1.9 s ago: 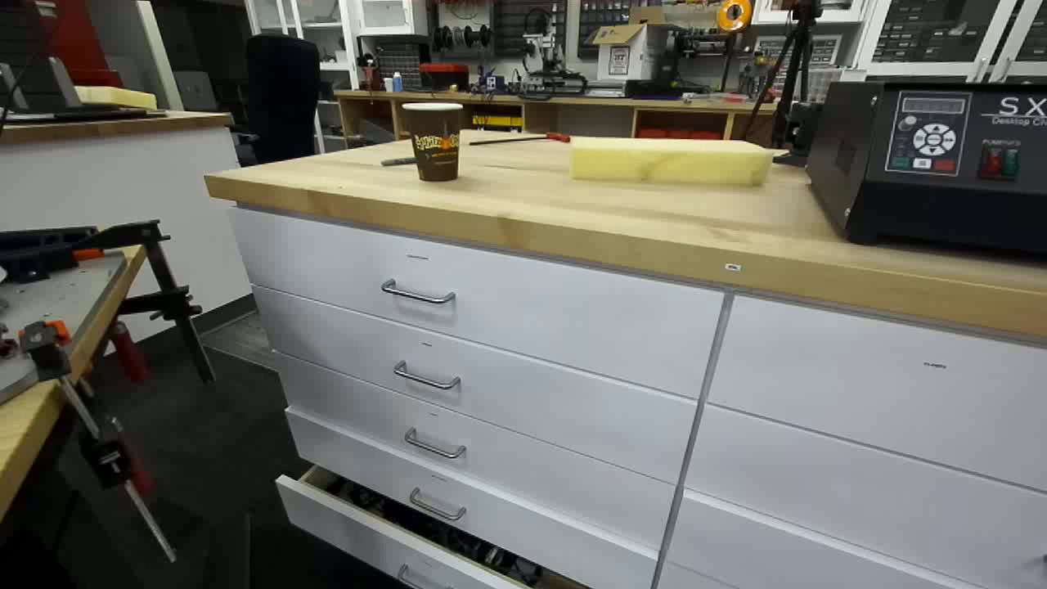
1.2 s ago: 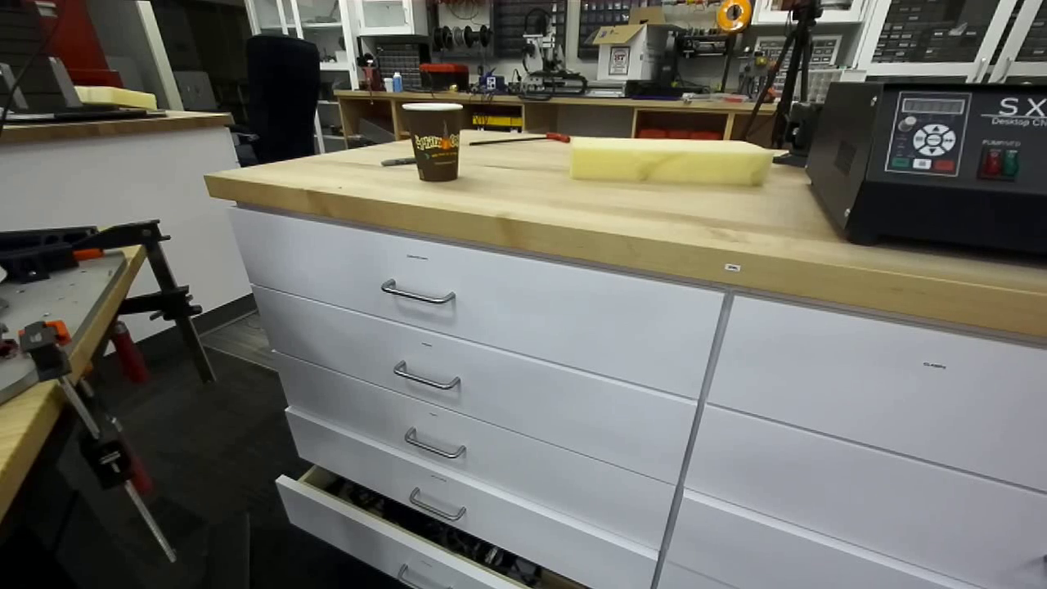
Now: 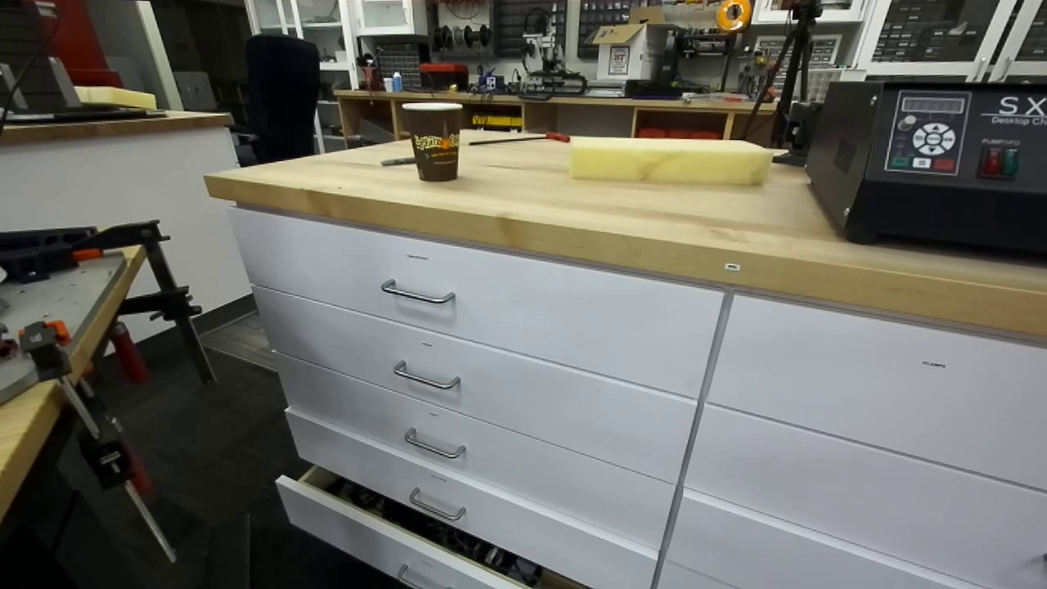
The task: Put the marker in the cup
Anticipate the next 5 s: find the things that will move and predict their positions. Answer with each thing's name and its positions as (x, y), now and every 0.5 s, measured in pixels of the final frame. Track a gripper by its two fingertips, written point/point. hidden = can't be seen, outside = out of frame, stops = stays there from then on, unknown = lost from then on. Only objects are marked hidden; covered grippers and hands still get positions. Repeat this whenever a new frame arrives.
dark marker: (416, 160) (416, 160) (416, 160) (416, 160) (416, 160) (416, 160) (416, 160) (416, 160) (416, 160) (412, 155) (411, 121)
gripper: outside outside (304, 12)/(283, 13) (385, 80)/(360, 78) (415, 102)/(390, 100) (415, 107)/(391, 106) (420, 133)/(398, 130) (420, 153)/(403, 150) (417, 160)/(410, 158) (412, 159)/(409, 158) (409, 129)/(406, 128)

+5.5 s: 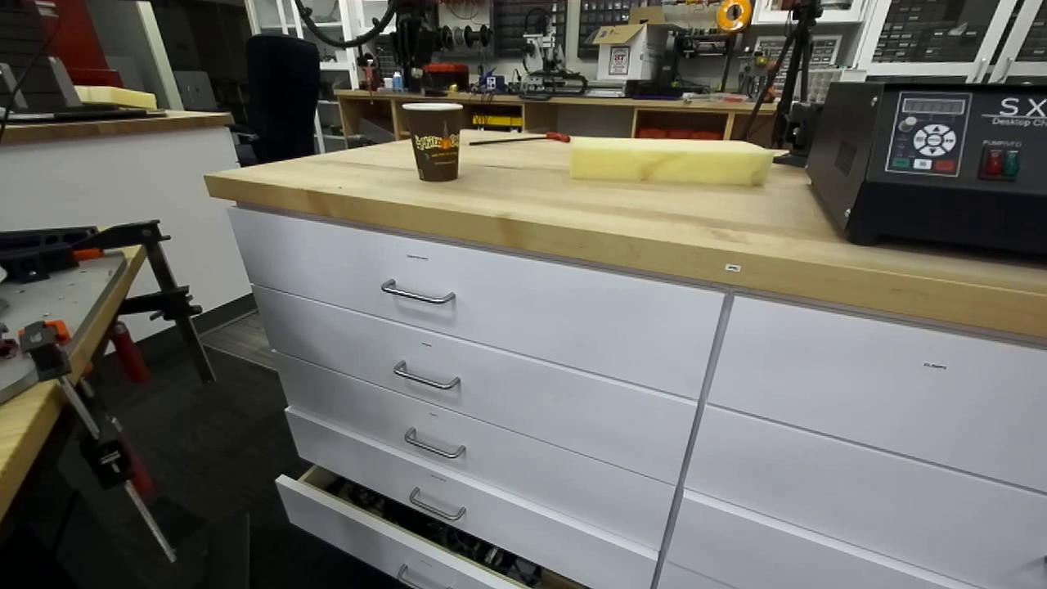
dark marker: (412, 83) (418, 56) (414, 36) (397, 49) (381, 62) (373, 75) (382, 89) (391, 100) (401, 103) (411, 107) (422, 119)
gripper: (413, 93)/(410, 93) (420, 67)/(417, 67) (420, 44)/(417, 44) (375, 22)/(373, 23) (354, 43)/(353, 45) (357, 69)/(356, 70) (368, 86)/(367, 86) (378, 94)/(376, 95) (385, 92)/(383, 92) (400, 101)/(398, 101) (445, 93)/(439, 93)

